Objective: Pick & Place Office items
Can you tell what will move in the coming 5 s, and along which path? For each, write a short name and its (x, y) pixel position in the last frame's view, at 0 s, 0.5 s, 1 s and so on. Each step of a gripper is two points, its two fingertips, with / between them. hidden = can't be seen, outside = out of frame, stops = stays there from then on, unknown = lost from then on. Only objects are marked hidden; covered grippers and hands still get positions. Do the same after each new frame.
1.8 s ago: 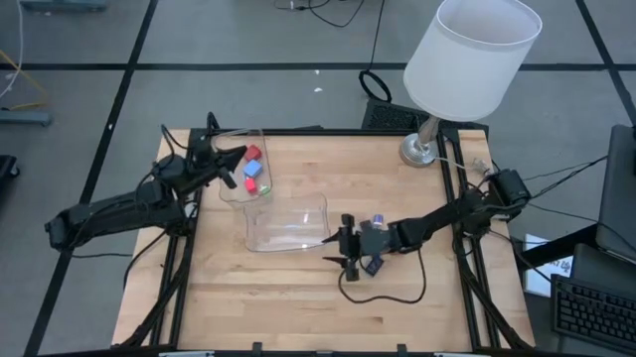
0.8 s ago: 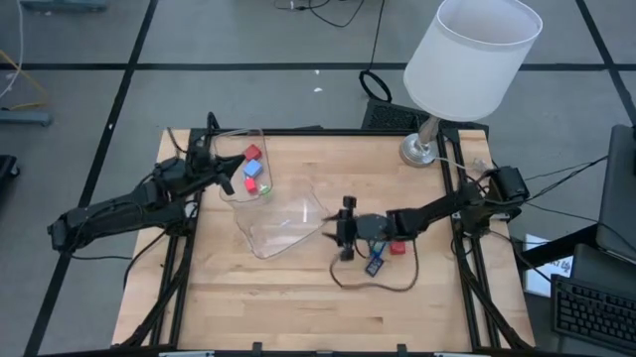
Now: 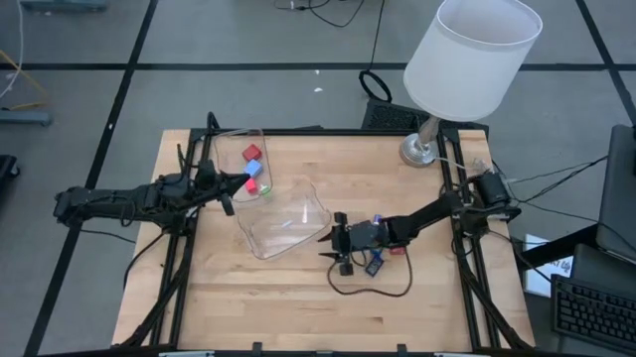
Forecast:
clear plastic lid: (282, 219) (278, 215) (273, 212) stops
robot's left gripper: (250, 176)/(250, 176) (250, 176)/(250, 176) (250, 175)/(250, 175) (251, 182)/(251, 182) (253, 210)/(253, 211) (261, 202)/(261, 208) (265, 204)/(265, 212) stops
robot's right gripper: (318, 252)/(317, 241) (303, 235)/(304, 224) (304, 226)/(305, 216) (353, 238)/(355, 227) (363, 250)/(363, 239) (388, 251)/(394, 236) (396, 249)/(406, 238) (385, 243)/(396, 233) (407, 233)/(418, 225) (409, 240)/(420, 228) (404, 257)/(404, 242)

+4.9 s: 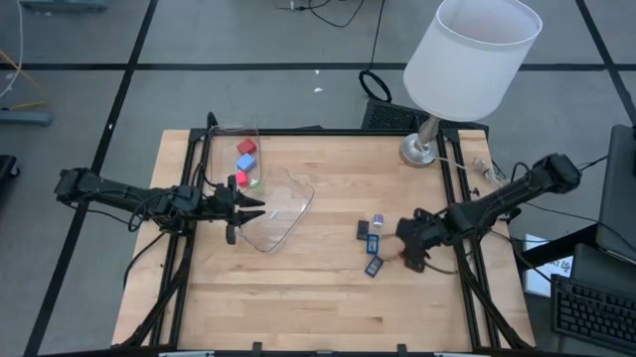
small red box: (406, 255) (403, 256) (396, 255) (393, 254) (394, 251) (394, 244) (374, 223) (359, 200) (344, 202) stops
robot's left gripper: (265, 204)/(265, 211) (265, 204)/(265, 211) (265, 204)/(265, 211) (265, 204)/(265, 211) (265, 204)/(265, 211) (265, 204)/(265, 211) (265, 198)/(265, 206) (273, 196)/(274, 203) (309, 197)/(313, 213) (333, 197)/(339, 214) (337, 190)/(345, 206)
robot's right gripper: (401, 253)/(404, 238) (412, 258)/(407, 244) (403, 257)/(402, 243) (393, 258)/(394, 245) (400, 252)/(401, 239) (392, 251)/(394, 238) (369, 230)/(372, 216) (354, 205)/(359, 191) (341, 203)/(345, 191) stops

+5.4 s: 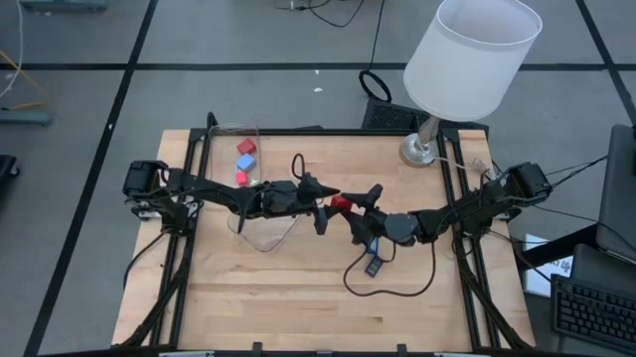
small red box: (341, 203) (340, 201) (333, 197) (301, 186) (268, 176) (257, 173) (249, 170) (243, 166) (230, 162) (224, 157) (218, 156)
robot's left gripper: (340, 191)/(346, 205) (342, 197)/(345, 204) (336, 188)/(339, 195) (314, 175)/(318, 182) (267, 170)/(271, 177) (250, 170)/(254, 175) (247, 167)/(252, 172) (241, 162)/(246, 166) (227, 160)/(233, 162) (221, 154)/(228, 155) (215, 153)/(222, 153)
robot's right gripper: (338, 206)/(342, 194) (338, 206)/(342, 194) (336, 207)/(345, 189) (346, 204)/(357, 184) (358, 207)/(368, 187) (362, 213)/(369, 194) (384, 213)/(386, 195) (391, 205)/(393, 188) stops

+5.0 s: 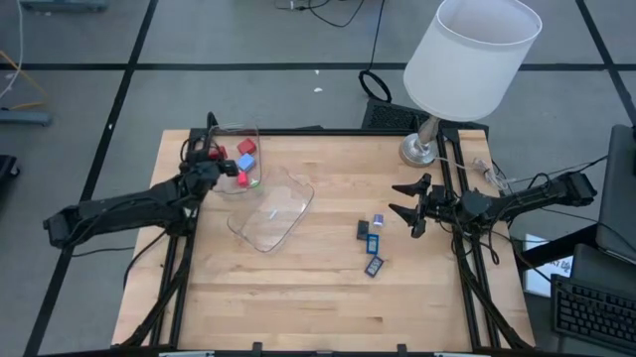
small red box: (218, 156) (222, 162) (227, 168) stops
small purple and white stamp: (378, 220) (378, 220) (378, 220) (378, 220) (378, 220) (378, 220) (378, 220) (376, 220) (365, 218) (355, 216) (355, 216)
robot's left gripper: (215, 153)/(222, 153) (218, 156)/(226, 156) (220, 155)/(230, 154) (234, 153)/(243, 154) (256, 163)/(261, 168) (269, 185)/(271, 196) (271, 188)/(272, 198) stops
robot's right gripper: (390, 203)/(393, 187) (390, 202)/(393, 186) (390, 202)/(393, 186) (389, 203)/(392, 187) (378, 215)/(384, 199) (377, 223)/(382, 207) (377, 226)/(382, 211) (375, 226)/(380, 212) (374, 225)/(377, 216) (374, 222)/(375, 217) (361, 217)/(365, 206)

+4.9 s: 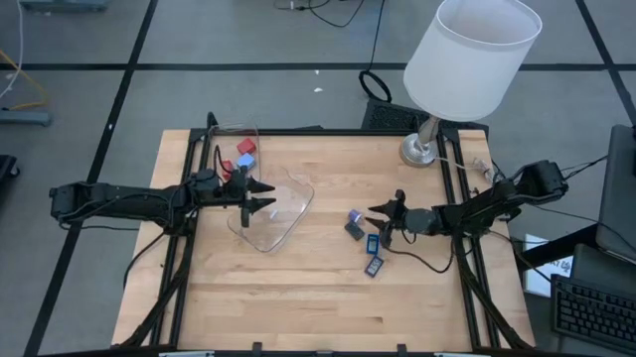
small purple and white stamp: (355, 216) (355, 216) (354, 217) (353, 217) (351, 213) (349, 204) (348, 210) (348, 214) (349, 216) (348, 217) (344, 219)
robot's left gripper: (275, 189)/(276, 200) (275, 189)/(276, 199) (275, 189)/(276, 200) (275, 189)/(276, 200) (275, 189)/(276, 200) (278, 192)/(279, 202) (297, 199)/(296, 211) (335, 206)/(334, 227) (349, 208)/(348, 229) stops
robot's right gripper: (364, 217)/(367, 209) (348, 223)/(356, 207) (348, 224)/(353, 212) (349, 223)/(351, 217) (346, 216)/(348, 209) (345, 206)/(347, 198) (346, 214)/(346, 205) (347, 216)/(347, 207) (349, 221)/(348, 212) (349, 221)/(348, 212) (343, 224)/(343, 215)

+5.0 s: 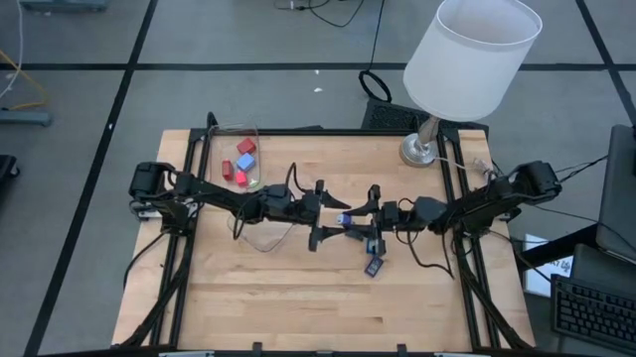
small purple and white stamp: (344, 219) (343, 221) (343, 221) (343, 221) (341, 218) (326, 206) (281, 181) (242, 161) (231, 161) (231, 168) (231, 176)
robot's left gripper: (351, 207)/(349, 229) (350, 208)/(349, 229) (350, 210)/(349, 229) (350, 218)/(349, 227) (350, 217)/(349, 226) (338, 205)/(338, 215) (288, 178)/(291, 186) (242, 155)/(249, 159) (229, 157)/(236, 158) stops
robot's right gripper: (344, 224)/(343, 214) (343, 225)/(343, 216) (343, 227)/(343, 217) (343, 227)/(342, 218) (344, 227)/(345, 208) (360, 227)/(360, 205) (370, 225)/(369, 205) (370, 219)/(370, 199) (370, 214)/(372, 195) stops

